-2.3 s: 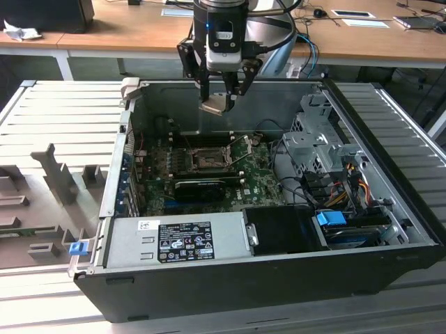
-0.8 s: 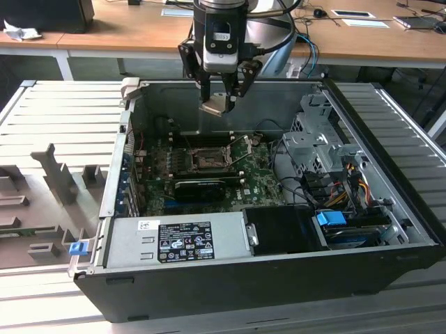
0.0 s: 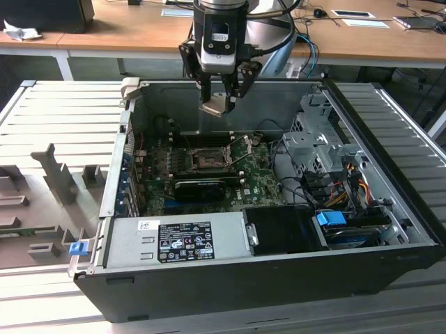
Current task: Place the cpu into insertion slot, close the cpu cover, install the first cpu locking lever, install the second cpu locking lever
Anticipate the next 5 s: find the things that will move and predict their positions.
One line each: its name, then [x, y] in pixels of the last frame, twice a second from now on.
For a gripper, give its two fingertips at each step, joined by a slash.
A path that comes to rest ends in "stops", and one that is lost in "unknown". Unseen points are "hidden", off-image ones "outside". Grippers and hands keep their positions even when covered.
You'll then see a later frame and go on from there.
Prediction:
gripper: [230, 117]/[209, 109] [230, 118]/[209, 109] [230, 119]/[211, 110] [230, 120]/[212, 110] [230, 121]/[212, 110] [230, 122]/[213, 111] [230, 122]/[213, 111] [230, 124]/[214, 112] [229, 125]/[214, 114] stops

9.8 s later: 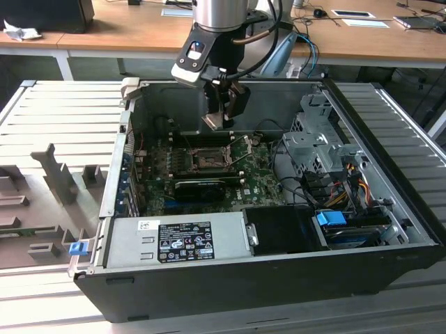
silver CPU chip: [218, 119] [218, 122] [217, 124] [217, 125] [217, 126] [217, 127] [217, 128] [217, 129] [217, 130] [217, 133] [217, 136]
gripper: [228, 134]/[216, 121] [228, 137]/[216, 124] [228, 139]/[217, 126] [227, 140]/[218, 126] [227, 142]/[218, 128] [227, 143]/[218, 129] [227, 143]/[218, 129] [227, 144]/[219, 129] [226, 145]/[220, 130] [226, 148]/[220, 133] [225, 151]/[220, 136]

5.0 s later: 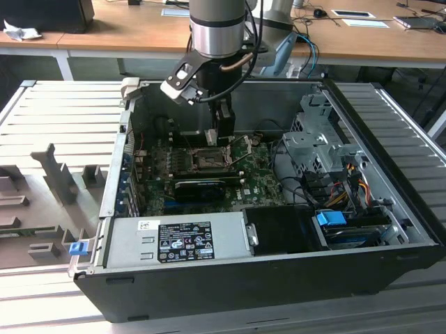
silver CPU chip: [217, 136] [217, 139] [217, 141] [217, 143] [217, 145] [216, 146] [216, 148] stops
gripper: [225, 151]/[220, 136] [225, 155]/[220, 140] [225, 156]/[220, 141] [224, 157]/[220, 142] [224, 160]/[220, 145] [224, 161]/[220, 146] [224, 162]/[220, 147] stops

